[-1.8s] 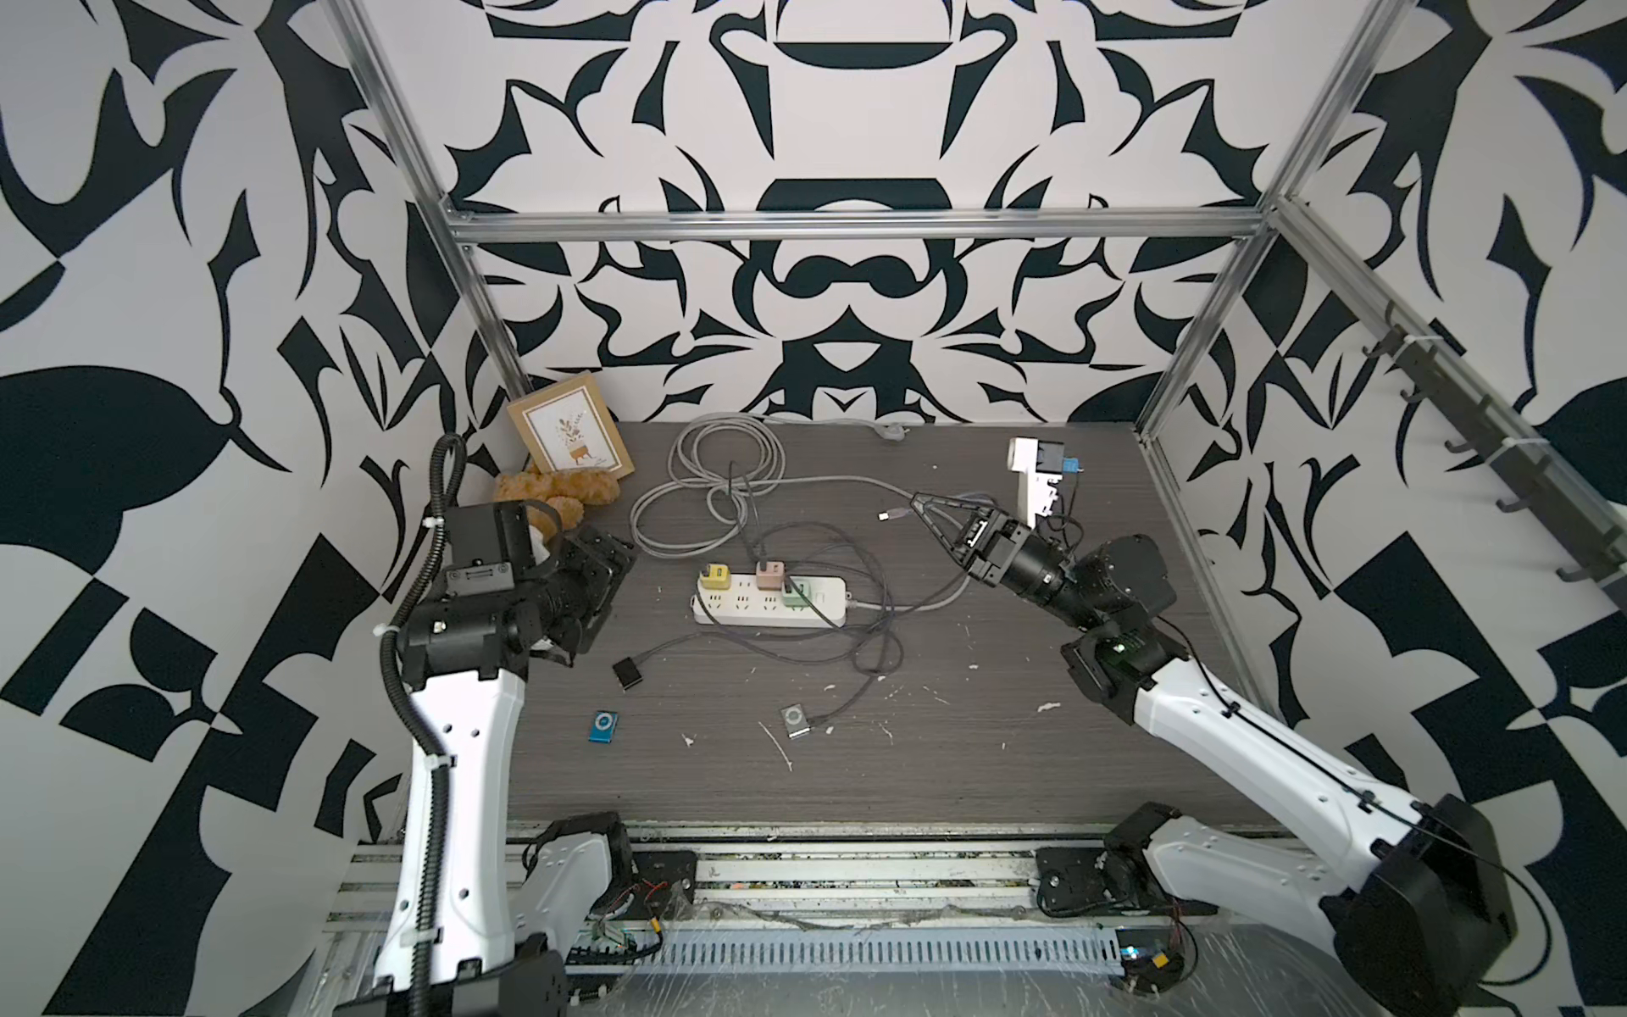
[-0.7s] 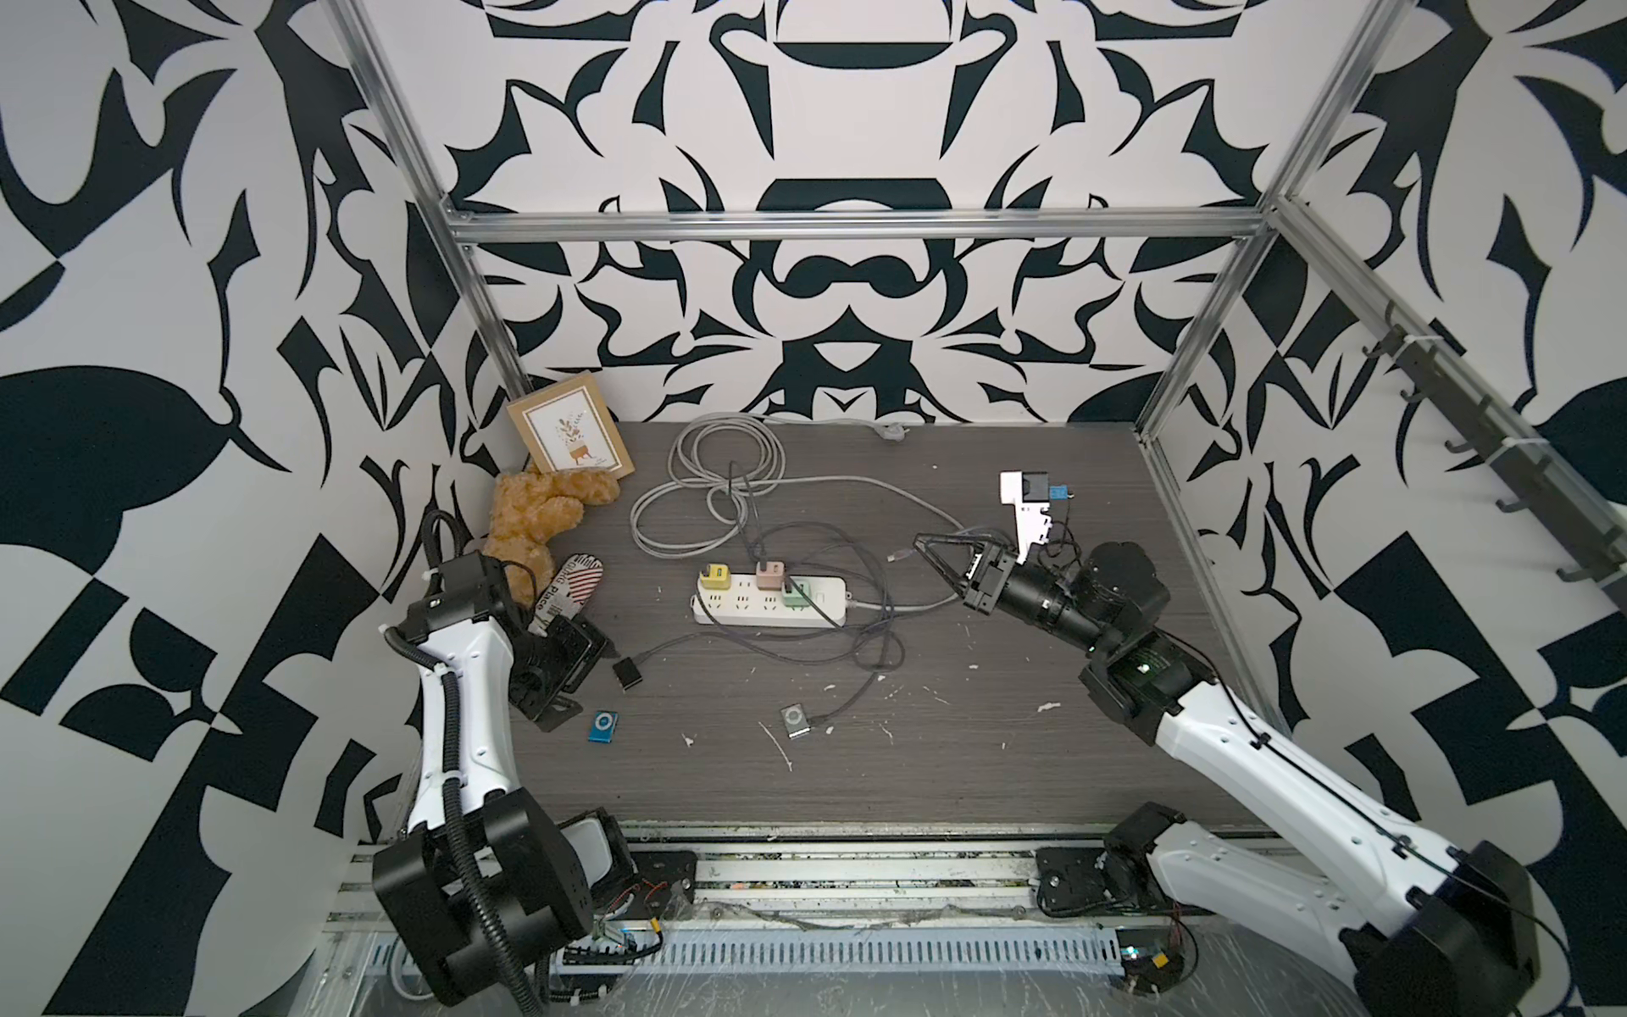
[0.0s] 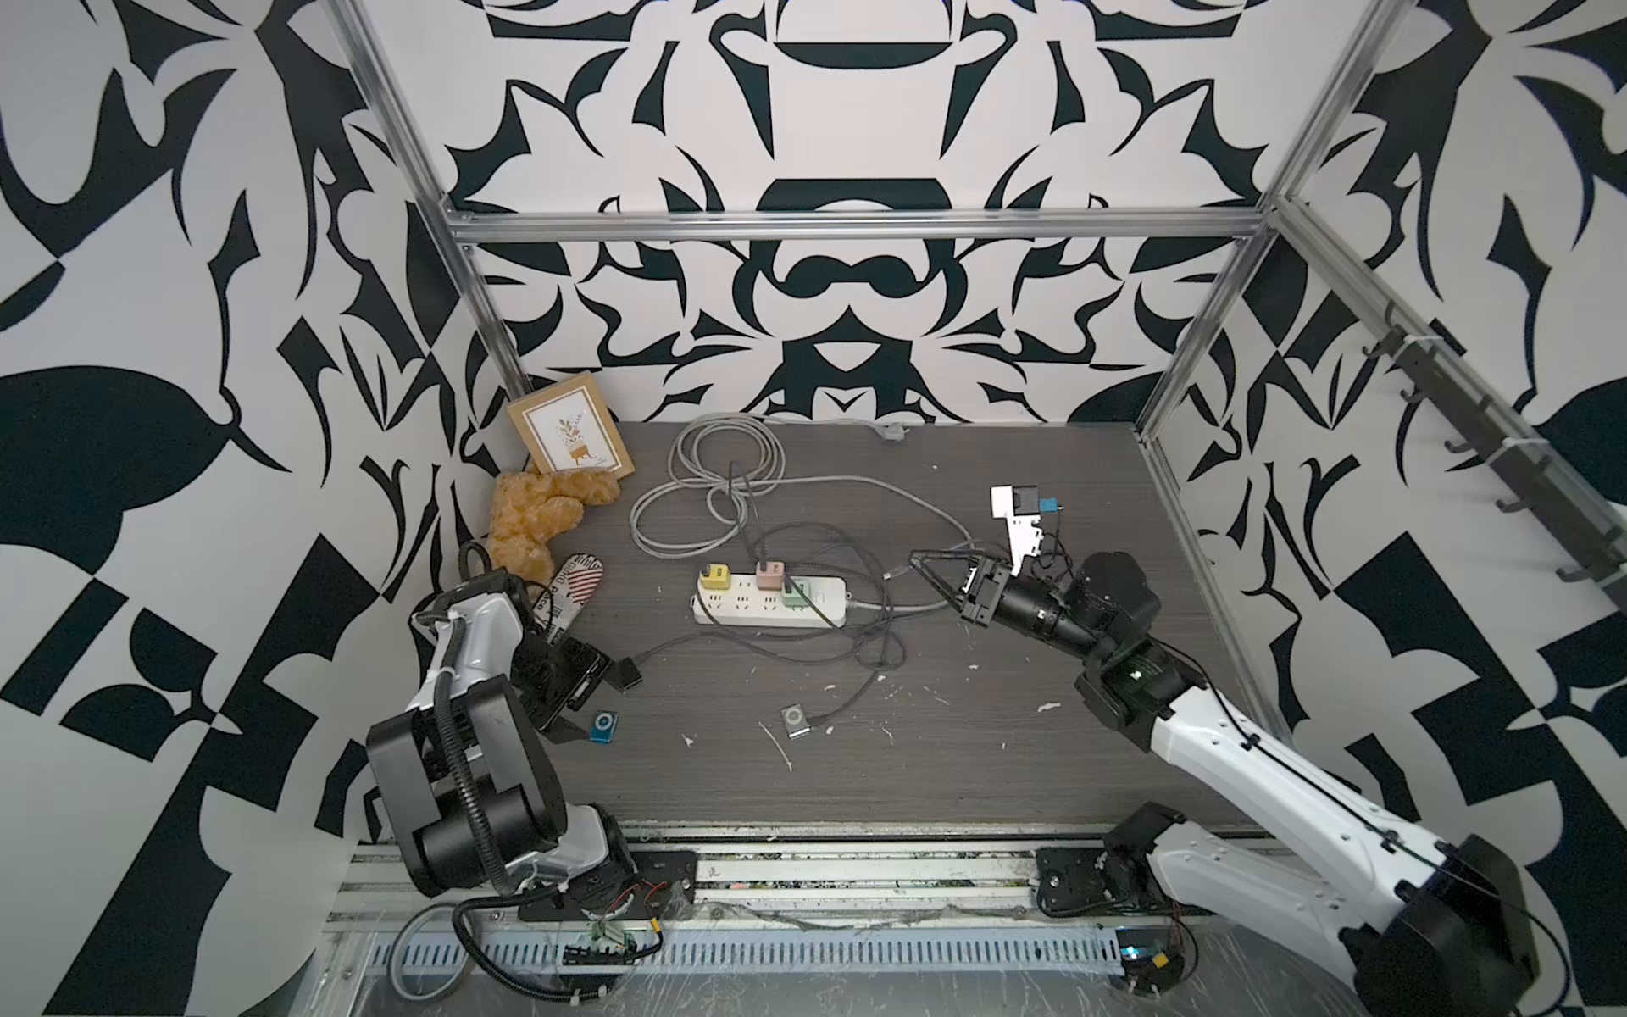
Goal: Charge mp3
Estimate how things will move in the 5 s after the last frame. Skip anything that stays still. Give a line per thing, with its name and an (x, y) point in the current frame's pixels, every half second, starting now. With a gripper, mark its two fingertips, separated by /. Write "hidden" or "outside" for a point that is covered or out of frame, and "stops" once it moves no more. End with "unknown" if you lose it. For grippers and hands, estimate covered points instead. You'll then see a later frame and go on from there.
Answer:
blue mp3 player: (602, 727) (602, 727) (600, 727) (596, 729) (595, 730) (595, 730) (599, 728) (612, 725) (615, 725) (615, 725) (622, 700)
robot's left gripper: (588, 734)/(620, 691) (607, 723)/(637, 690) (623, 724)/(641, 705) (618, 726)/(635, 708) (583, 702)/(619, 665) (569, 727)/(604, 686) (585, 732)/(612, 699) (603, 735)/(625, 712) stops

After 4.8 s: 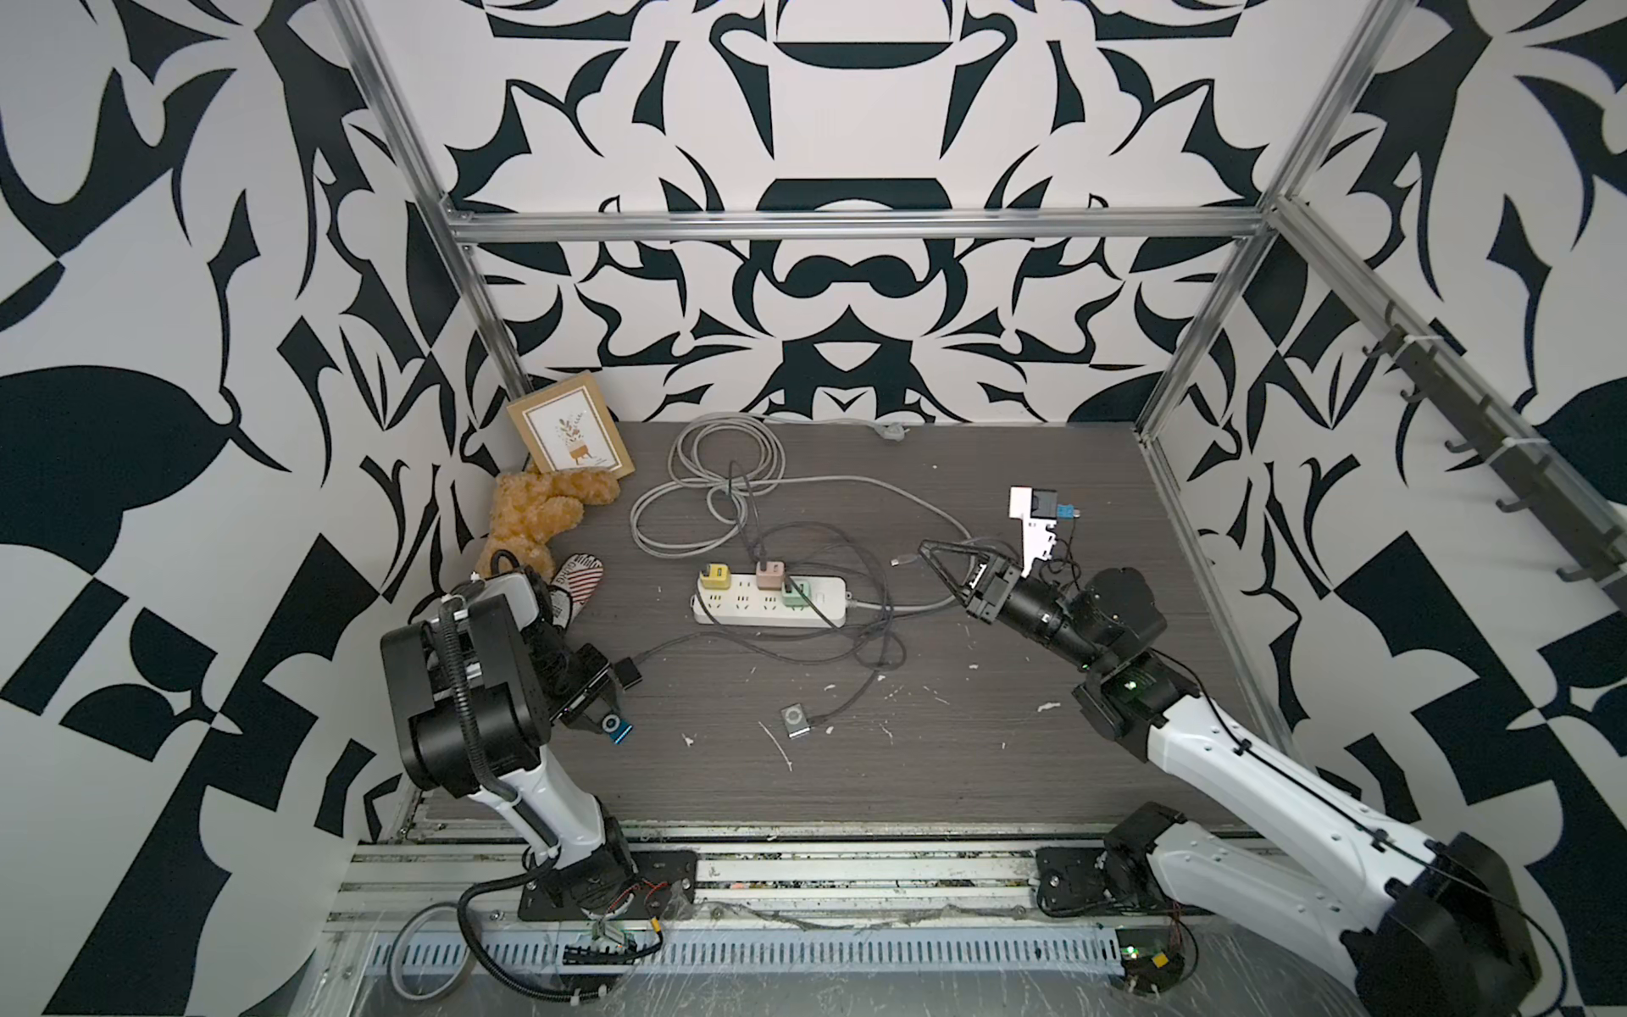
blue mp3 player: (615, 725) (649, 645) (740, 521) (768, 517) (796, 514) (798, 516) stops
robot's left gripper: (602, 729)/(618, 712) (623, 644)/(634, 627) (739, 506)/(744, 494) (765, 487)/(768, 476) (785, 505)/(790, 494) (788, 508)/(792, 498) (790, 508)/(794, 497) (791, 506)/(796, 495) (800, 513)/(805, 501) stops
robot's right gripper: (926, 547)/(927, 547) (919, 528)/(920, 528) (864, 474)/(864, 474) (827, 492)/(827, 491) stops

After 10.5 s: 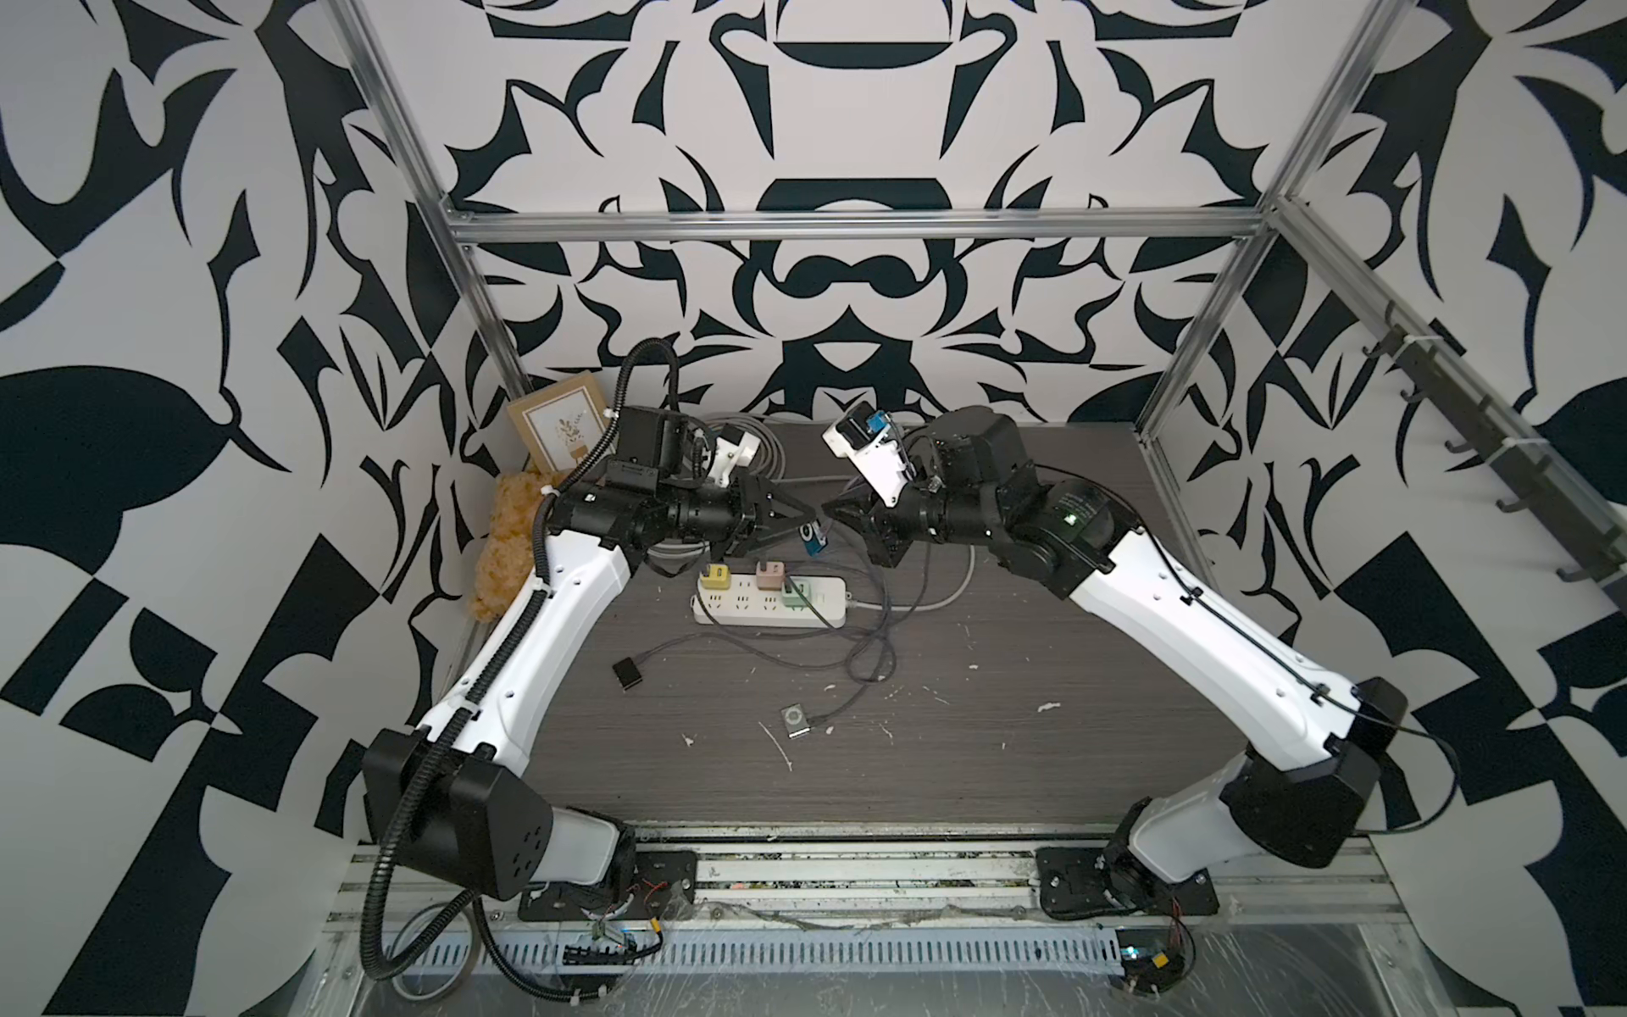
blue mp3 player: (811, 536) (813, 547) (788, 600) (735, 727) (747, 714) stops
robot's left gripper: (807, 529)/(817, 517) (808, 539)/(818, 526) (779, 590)/(793, 578) (722, 722)/(740, 712) (740, 612)/(777, 579) (827, 541)/(842, 510) (827, 509)/(833, 481) (839, 494)/(842, 479) (853, 477)/(854, 474) (858, 474)/(858, 470) (869, 472)/(869, 468)
robot's right gripper: (823, 509)/(823, 508) (824, 517)/(825, 516) (847, 533)/(848, 532) (837, 540)/(838, 539) (860, 513)/(861, 513) (866, 470)/(867, 471) (864, 470)/(865, 471) (863, 467)/(864, 468) (861, 473)/(862, 473) (860, 466)/(871, 476) (882, 456)/(885, 466)

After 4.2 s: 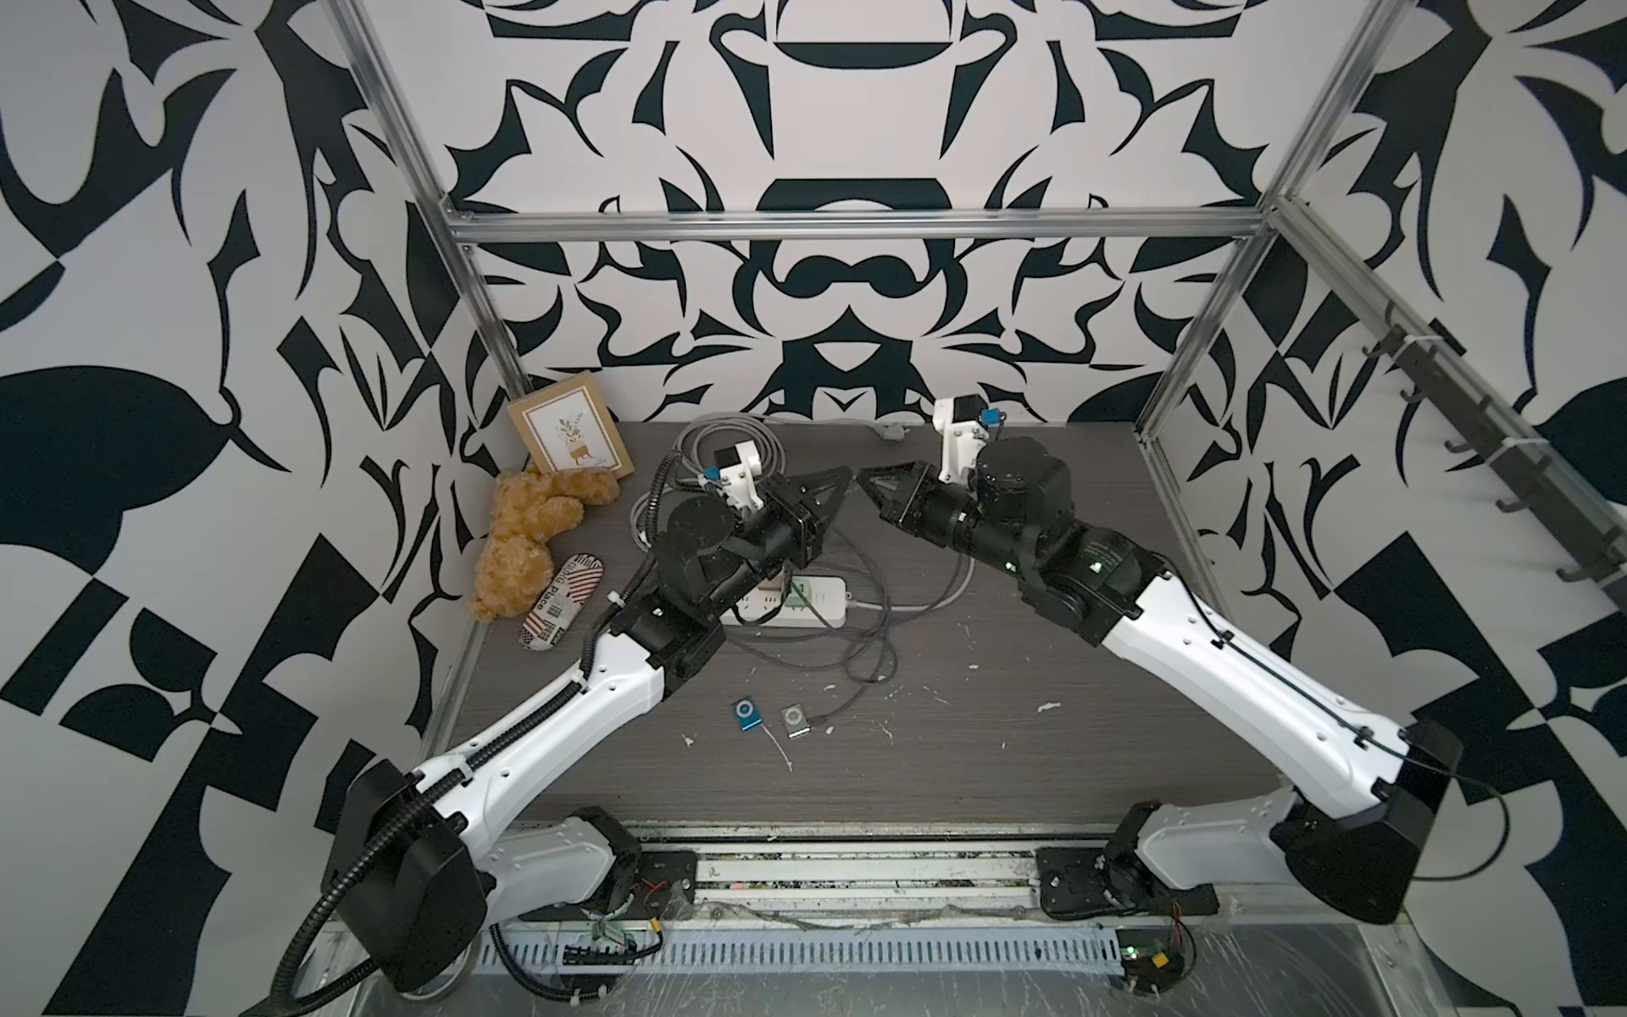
robot's right gripper: (860, 473)/(861, 474) (878, 457)/(886, 468) (876, 456)/(879, 465) (870, 460)/(872, 469) (873, 464)/(874, 470) (876, 467)/(878, 477) (888, 485)/(889, 500) (872, 482)/(873, 494) (874, 475)/(875, 484) stops

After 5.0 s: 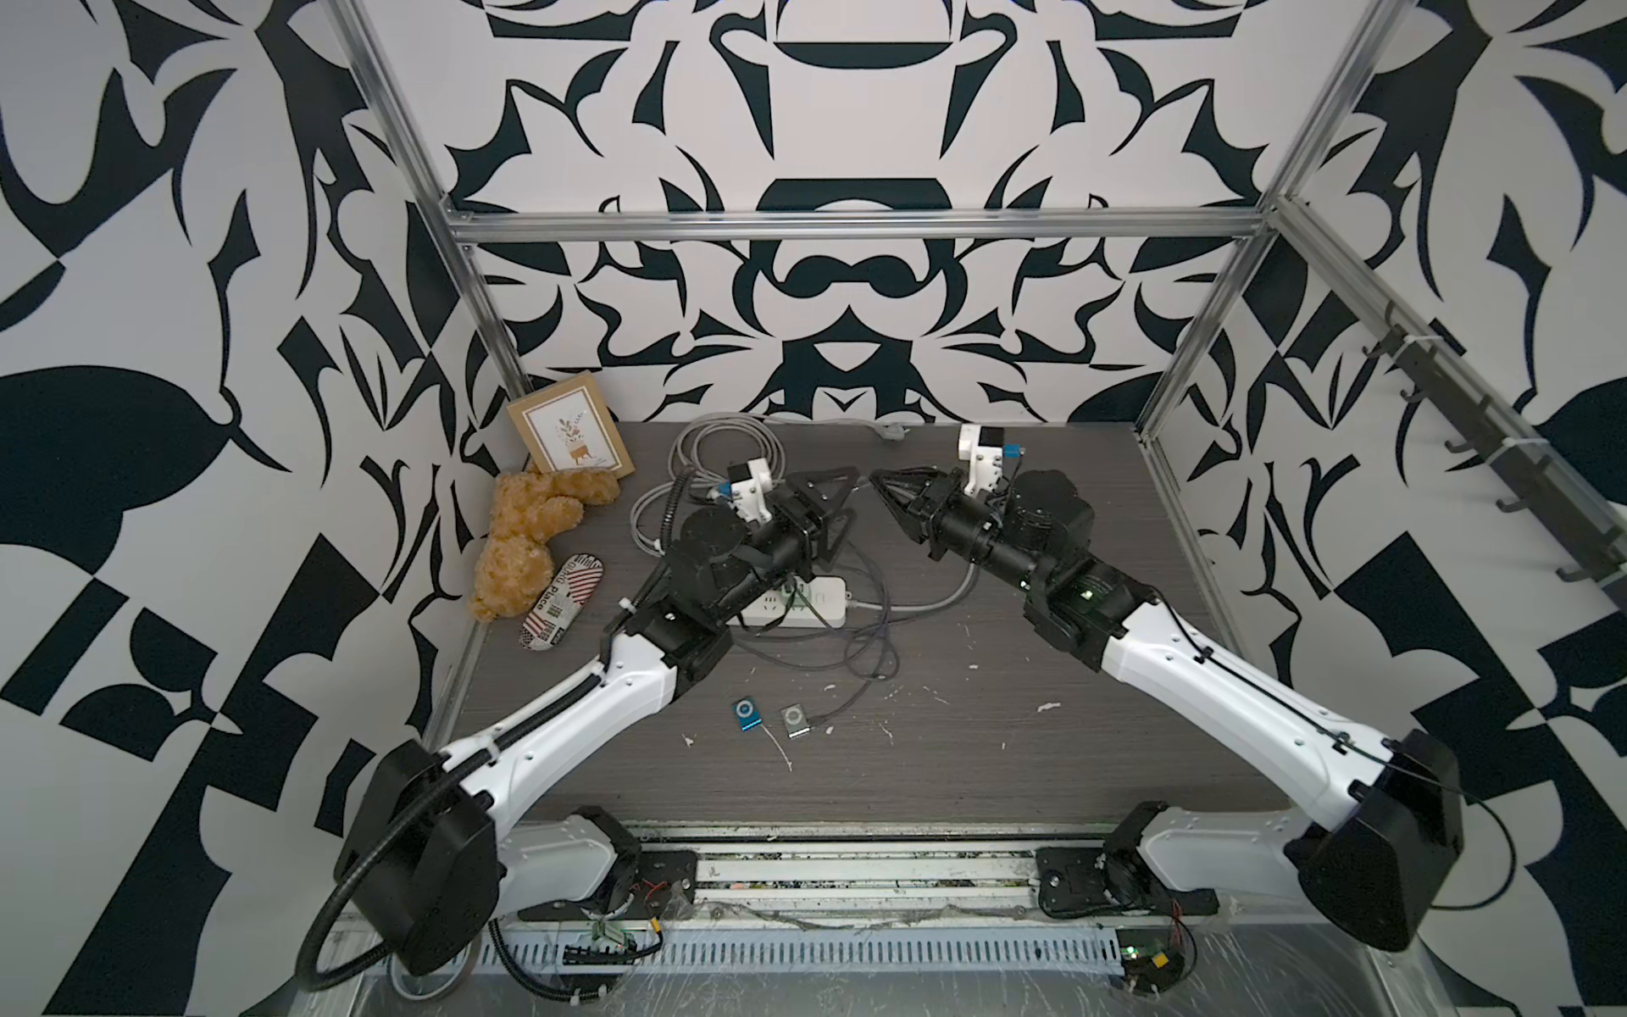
blue mp3 player: (747, 714) (747, 714) hidden (747, 714) (747, 716) (746, 722) (771, 647) (821, 501) (855, 465) stops
robot's left gripper: (855, 507)/(857, 469) (733, 660)/(778, 625) (734, 751)/(774, 728) (729, 735)/(762, 715) (733, 719)/(760, 704) (739, 714)/(755, 705) (711, 658)/(727, 645) (809, 457)/(813, 444) (856, 461)/(861, 450) stops
robot's right gripper: (876, 474)/(876, 476) (914, 516)/(915, 517) (902, 527)/(903, 528) (903, 527)/(904, 528) (904, 525)/(905, 526) (907, 523)/(908, 524) (920, 497)/(921, 498) (911, 426)/(912, 426) (891, 400)/(893, 400) (877, 433)/(878, 433) (878, 438)/(879, 438)

